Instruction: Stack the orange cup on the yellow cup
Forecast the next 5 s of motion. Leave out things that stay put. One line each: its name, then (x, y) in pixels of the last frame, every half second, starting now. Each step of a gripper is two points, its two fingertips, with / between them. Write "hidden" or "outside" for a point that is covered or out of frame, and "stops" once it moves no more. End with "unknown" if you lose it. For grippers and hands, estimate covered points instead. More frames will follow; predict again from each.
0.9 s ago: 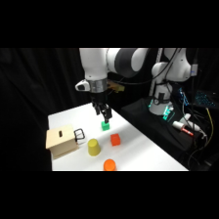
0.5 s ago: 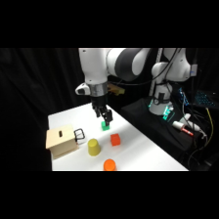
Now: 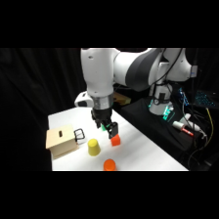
orange cup: (110, 167) (110, 167) (110, 167) (110, 167) (110, 167) (109, 167) (106, 163) (97, 149) (89, 137) (90, 135) (92, 138)
gripper: (99, 127)/(111, 137) (99, 142)/(113, 154) (100, 154)/(114, 167) (105, 163)/(119, 175) (104, 164)/(117, 175) (104, 164)/(114, 173) (102, 158)/(112, 168) (93, 143)/(102, 153) (85, 129)/(91, 138) (88, 129)/(93, 137) (90, 132)/(95, 140)

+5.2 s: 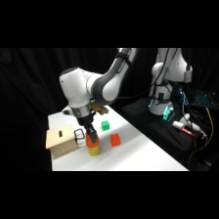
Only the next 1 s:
orange cup: (92, 140) (94, 144) (94, 145)

